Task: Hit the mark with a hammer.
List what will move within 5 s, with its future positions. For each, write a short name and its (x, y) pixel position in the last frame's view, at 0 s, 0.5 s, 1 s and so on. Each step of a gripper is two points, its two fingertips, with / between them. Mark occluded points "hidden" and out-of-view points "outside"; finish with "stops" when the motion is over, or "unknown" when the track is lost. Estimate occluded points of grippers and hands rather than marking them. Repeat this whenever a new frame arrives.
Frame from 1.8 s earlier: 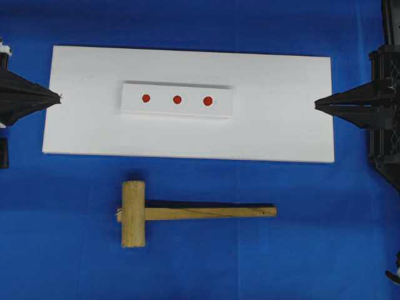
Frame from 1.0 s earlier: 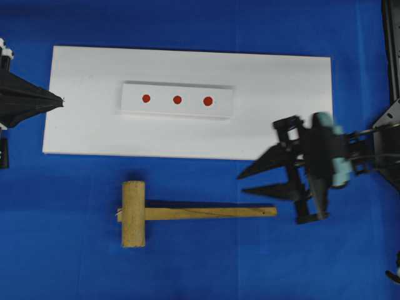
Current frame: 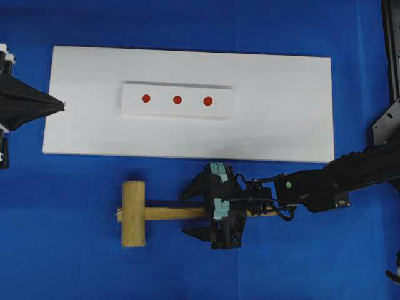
wooden mallet: (196, 214) (199, 212) (201, 202) (199, 158) (199, 104) (192, 89) (190, 88) stops
robot's left gripper: (62, 102)/(62, 105) (61, 102)/(61, 105) (59, 103)/(59, 106) (59, 103)/(58, 106) (59, 103)/(59, 106) (59, 103)/(58, 106) (58, 101)/(57, 105) (65, 77)/(56, 128) (103, 65)/(101, 113) (133, 68)/(133, 113) (133, 80)/(133, 103)
robot's right gripper: (183, 236)/(184, 200) (183, 223)/(183, 217) (184, 212)/(183, 204) (180, 158)/(180, 150) (178, 110)/(178, 103) (173, 92)/(173, 84) stops

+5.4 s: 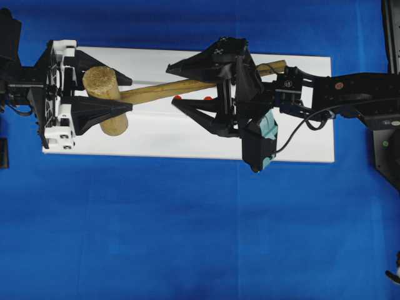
wooden mallet: (186, 88) (185, 96) (185, 104) (184, 107) (184, 107) (194, 110) (204, 110) (207, 82) (207, 82) (210, 85) (223, 83)
robot's left gripper: (133, 80)/(133, 103) (131, 87)/(131, 113) (131, 99)/(130, 126) (131, 99)/(130, 127) (131, 97)/(130, 126) (117, 87)/(114, 138) (54, 85)/(49, 137) (49, 89)/(44, 140) stops
robot's right gripper: (174, 109)/(170, 64) (186, 116)/(185, 60) (193, 125)/(193, 73) (194, 106)/(194, 102) (194, 109)/(194, 105) (199, 113)/(199, 109) (217, 117)/(218, 113) (215, 84)/(216, 80) (215, 83)/(216, 80) (220, 105)/(221, 102) (235, 88)/(235, 85)

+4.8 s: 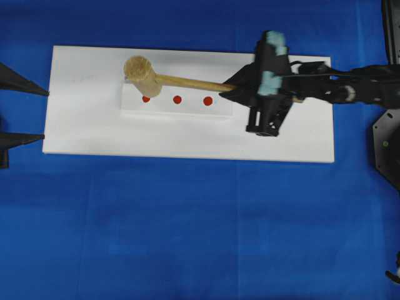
wooden mallet: (213, 86) (240, 79) (240, 102) (264, 89) (273, 99) (276, 98) (276, 87) (245, 91) (195, 97) (191, 99) (190, 101)
robot's left gripper: (49, 89)/(44, 140) (49, 89)/(44, 140) (49, 89)/(44, 140) (49, 89)/(44, 140) (49, 89)/(44, 140) (49, 89)/(43, 139) (49, 89)/(43, 140) (49, 84)/(45, 135) (49, 84)/(45, 135) (64, 75)/(63, 125) (109, 73)/(111, 124)
robot's right gripper: (221, 92)/(222, 89) (249, 86)/(249, 82) (249, 112)/(250, 109) (268, 96)/(269, 93) (284, 96)/(285, 92) (282, 116)/(283, 113) (282, 95)/(282, 92) (250, 99)/(251, 96) (203, 102)/(203, 99) (200, 105)/(200, 101) (199, 106)/(200, 102)

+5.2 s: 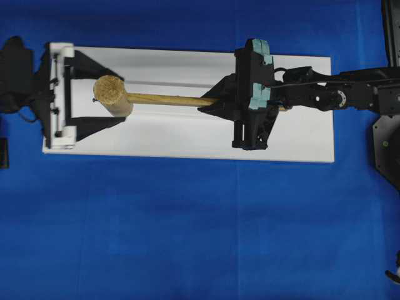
wooden mallet: (190, 101) (189, 104) (190, 102) (190, 102) (190, 102) (189, 96) (188, 94) (189, 101) (190, 105) (193, 106) (202, 108)
robot's left gripper: (128, 72)/(130, 122) (144, 71)/(147, 112) (145, 80)/(146, 105) (144, 81)/(146, 105) (142, 84)/(146, 106) (141, 86)/(146, 92) (139, 89)/(144, 90) (138, 95)/(144, 96) (138, 95)/(143, 97) (134, 94)/(146, 98) (106, 98)/(115, 102)
robot's right gripper: (199, 106)/(200, 103) (199, 109)/(200, 106) (199, 108)/(200, 105) (195, 124)/(199, 88) (193, 125)/(198, 79) (192, 124)/(197, 77) (193, 123)/(196, 77) (194, 105)/(194, 97) (193, 107)/(194, 99) (194, 109)/(194, 101) (203, 112)/(204, 105)

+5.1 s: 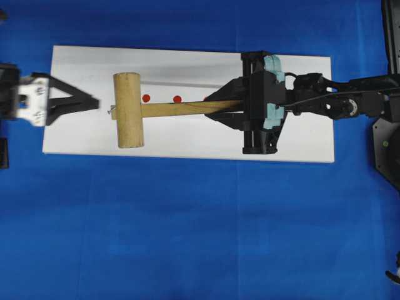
wooden mallet: (204, 108) (205, 109) (205, 123) (202, 158) (201, 193) (198, 206) stops
robot's left gripper: (93, 98)/(100, 103) (75, 98)/(80, 110) (77, 88)/(78, 131) (78, 78)/(80, 122) (78, 78)/(80, 122) (77, 78)/(80, 122) (77, 79)/(79, 122) (77, 77)/(80, 120) (77, 77)/(80, 119) (76, 77)/(79, 119) (72, 75)/(75, 119)
robot's right gripper: (207, 112)/(207, 104) (208, 111)/(208, 104) (208, 131)/(208, 124) (204, 158)/(204, 151) (203, 201)/(203, 194) (200, 209)/(201, 203) (201, 210)/(201, 204) (203, 213)/(203, 205) (201, 226)/(203, 188) (210, 180)/(210, 139) (260, 134)/(260, 92)

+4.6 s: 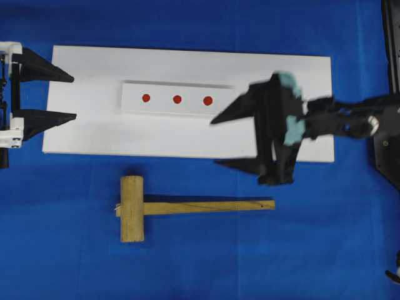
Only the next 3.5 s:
robot's left gripper: (76, 77)/(79, 119) (70, 75)/(71, 120) (52, 75)/(53, 122) (41, 81)/(41, 126) (41, 86)/(39, 130) stops
robot's right gripper: (215, 166)/(215, 125) (274, 134)/(273, 91) (321, 138)/(321, 99) (325, 133)/(328, 97) stops

